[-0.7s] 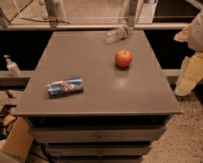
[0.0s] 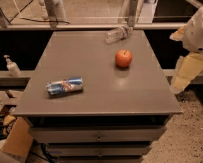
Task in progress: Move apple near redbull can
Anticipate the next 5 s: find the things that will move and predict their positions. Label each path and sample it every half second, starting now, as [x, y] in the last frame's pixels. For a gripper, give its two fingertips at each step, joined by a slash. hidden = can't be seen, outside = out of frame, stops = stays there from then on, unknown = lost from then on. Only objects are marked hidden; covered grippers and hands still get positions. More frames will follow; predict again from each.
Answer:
red apple: [123, 59] [123, 59] [123, 59] [123, 59] [123, 59] [123, 59] [123, 59] [121, 65] [119, 70] [115, 79] [105, 91]
robot gripper: [174, 91]/[171, 38] [154, 87]/[153, 40] [141, 83]/[143, 42] [132, 79]/[137, 42] [123, 75]/[131, 43] [122, 71]/[127, 48] [120, 67]/[123, 53] [119, 74]/[121, 58] [118, 80]/[119, 63] [115, 90]/[115, 71] [106, 103]/[104, 80]

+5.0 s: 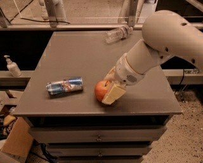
red apple: [105, 91] [92, 91] [84, 91] [81, 91] [83, 91] [85, 90] [87, 88] [87, 87] [88, 90] stops
robot gripper: [106, 103]/[104, 80] [94, 104]/[92, 79] [86, 104]/[85, 79] [82, 104]/[81, 79] [84, 104]/[83, 79] [87, 103]/[85, 78] [88, 100]/[86, 75] [90, 102]/[87, 72] [93, 110]/[88, 67] [98, 111]/[94, 64] [110, 99]/[108, 56]

